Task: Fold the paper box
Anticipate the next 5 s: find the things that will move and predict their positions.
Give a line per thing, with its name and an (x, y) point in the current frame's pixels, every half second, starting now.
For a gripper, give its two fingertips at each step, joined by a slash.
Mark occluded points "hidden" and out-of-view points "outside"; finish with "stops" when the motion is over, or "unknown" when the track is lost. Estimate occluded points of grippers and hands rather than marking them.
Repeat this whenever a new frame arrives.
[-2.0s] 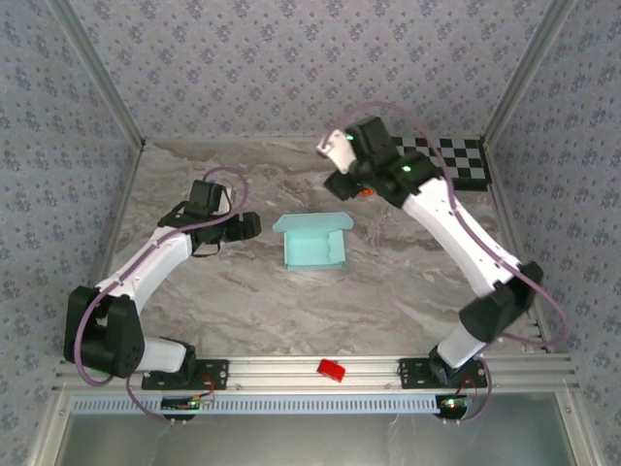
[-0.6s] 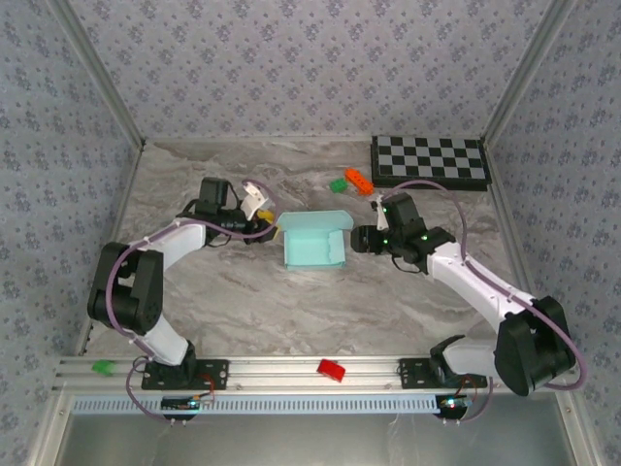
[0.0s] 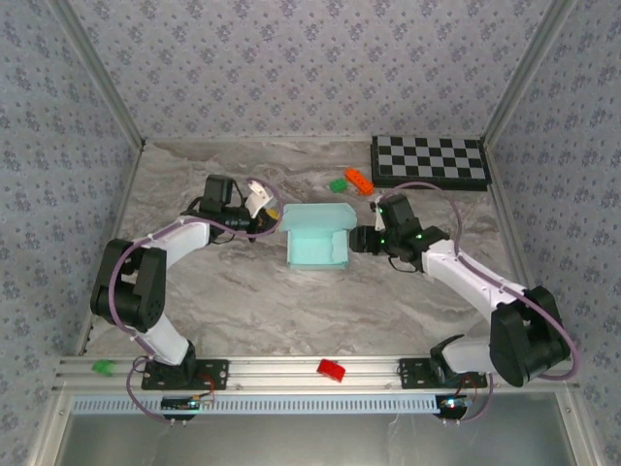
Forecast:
mint green paper box: (317, 235) (319, 233) (318, 229) (317, 228) (317, 228) (317, 226) (317, 226) (317, 225) stops
robot's right gripper: (354, 239)/(374, 240) (356, 235)/(375, 237) (348, 235)/(366, 237) (343, 235)/(360, 237) (338, 236)/(352, 237) (340, 235)/(350, 236) stops

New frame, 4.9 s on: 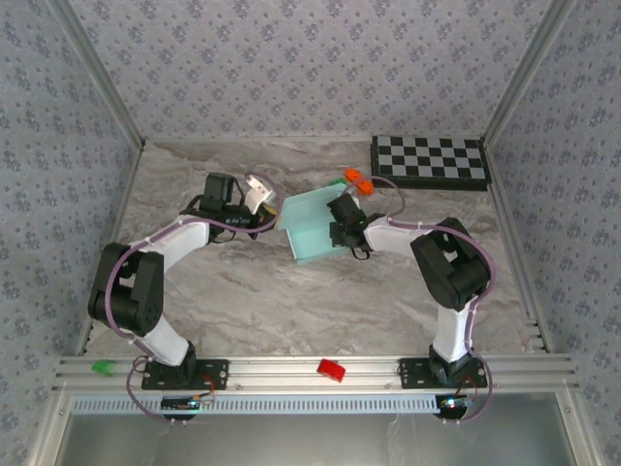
mint green paper box: (316, 221) (323, 216) (327, 213) (322, 214) (317, 214) (316, 213) (316, 214) (317, 217) stops
robot's left gripper: (279, 217)/(279, 218) (278, 217)/(278, 217) (275, 216)/(275, 216) (274, 207)/(282, 217) (281, 206)/(284, 210) (281, 205)/(281, 205) (281, 206)/(282, 207) (283, 211)/(283, 211) stops
robot's right gripper: (344, 233)/(347, 233) (345, 234)/(348, 233) (354, 230)/(356, 229) (347, 228)/(349, 228) (341, 227)/(343, 227) (339, 225)/(342, 225) (337, 227)/(343, 226) (330, 229)/(346, 227) (337, 236)/(354, 234) (343, 240)/(355, 238) (345, 239)/(351, 237)

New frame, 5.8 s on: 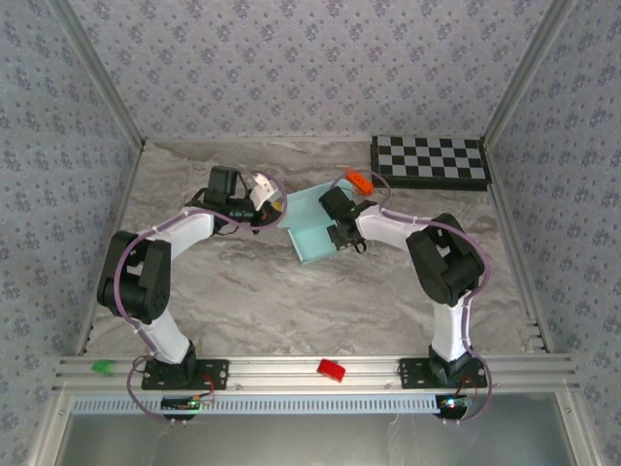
robot's left gripper: (284, 212)/(285, 213) (284, 211)/(284, 211) (284, 211)/(284, 211) (280, 204)/(287, 216) (273, 194)/(283, 209) (212, 171)/(232, 173) (185, 187)/(200, 181) (197, 189)/(205, 185) (203, 194)/(210, 190) (206, 196)/(210, 193) (208, 196)/(209, 195)
robot's right gripper: (348, 237)/(351, 236) (345, 238)/(349, 237) (339, 241)/(353, 239) (338, 240)/(358, 239) (340, 234)/(362, 233) (352, 225)/(375, 225) (361, 228)/(384, 228) (363, 229)/(386, 229) stops

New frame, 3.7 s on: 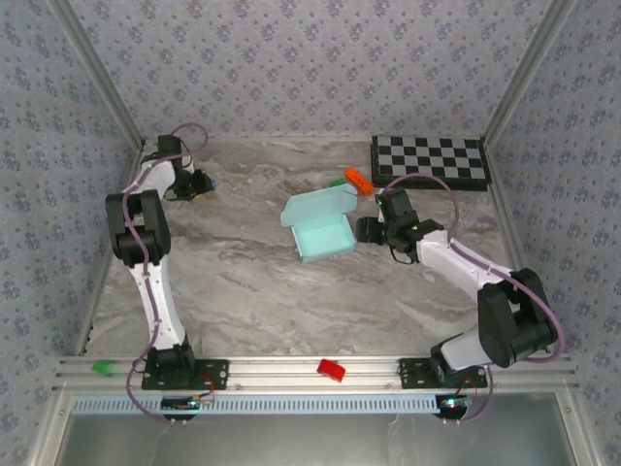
key with blue tag: (211, 187) (212, 189) (213, 192) (213, 194) (210, 195) (229, 199) (259, 216) (281, 227) (301, 236) (310, 237) (310, 240)
robot's left gripper: (201, 194)/(209, 191) (205, 196)/(211, 193) (206, 195)/(210, 194) (206, 195)/(207, 195) (202, 187)/(202, 187) (225, 192)/(225, 192) (259, 213)/(260, 213) (279, 215)/(279, 215) (301, 228)/(302, 228) (308, 230)/(309, 230) (308, 231)/(311, 232)
robot's right gripper: (363, 229)/(386, 229) (363, 229)/(386, 230) (363, 231)/(385, 232) (363, 234)/(385, 234) (366, 236)/(388, 238) (367, 236)/(380, 238) (352, 239)/(363, 240) (346, 239)/(357, 240) (367, 236)/(379, 238) stops

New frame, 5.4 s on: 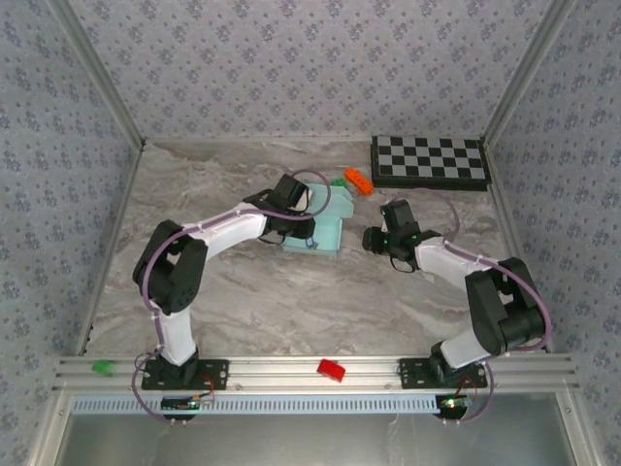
robot's left gripper: (304, 228)/(309, 229) (281, 205)/(292, 207) (251, 197)/(270, 201) (264, 196)/(280, 202) (274, 192)/(286, 196) (279, 195)/(287, 198) (278, 199)/(286, 201) (276, 201)/(284, 204) (275, 199)/(286, 202) (277, 193)/(287, 197) (280, 196)/(287, 199)
robot's right gripper: (368, 239)/(380, 241) (366, 231)/(380, 232) (354, 213)/(370, 208) (347, 209)/(362, 203) (345, 208)/(357, 204) (346, 204)/(353, 201) stops

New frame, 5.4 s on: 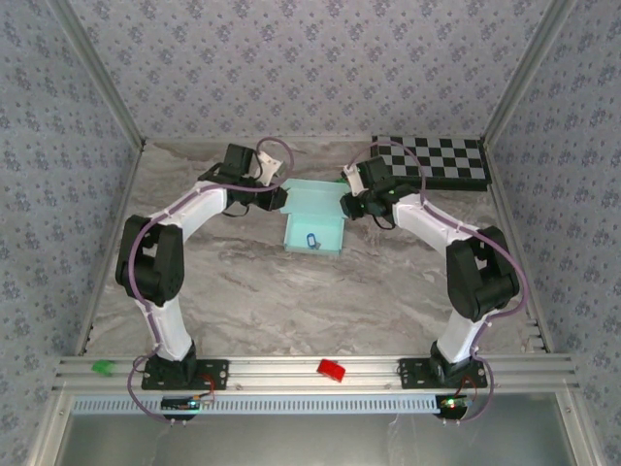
mint green paper box: (315, 216) (316, 215) (310, 205) (306, 195) (306, 196) (306, 197) (306, 197) (305, 197) (305, 197) (303, 199) (301, 203)
key with blue tag: (312, 242) (315, 240) (310, 230) (306, 221) (306, 221) (306, 221) (306, 221) (305, 218) (302, 214) (297, 210) (295, 212)
robot's left gripper: (283, 198)/(286, 199) (284, 200)/(286, 200) (278, 193)/(279, 193) (274, 186)/(275, 186) (274, 187)/(274, 187) (273, 187)/(276, 188) (274, 187)/(275, 187) (275, 187)/(275, 187) (274, 188)/(275, 188) (274, 191)/(274, 191) (273, 196)/(274, 196)
robot's right gripper: (347, 204)/(353, 202) (346, 201)/(351, 200) (339, 191)/(344, 190) (332, 181)/(338, 180) (331, 180)/(339, 179) (329, 182)/(339, 182) (331, 186)/(338, 186) (329, 188)/(330, 188) (327, 192)/(328, 192) (327, 197)/(327, 197) (326, 202)/(326, 202)

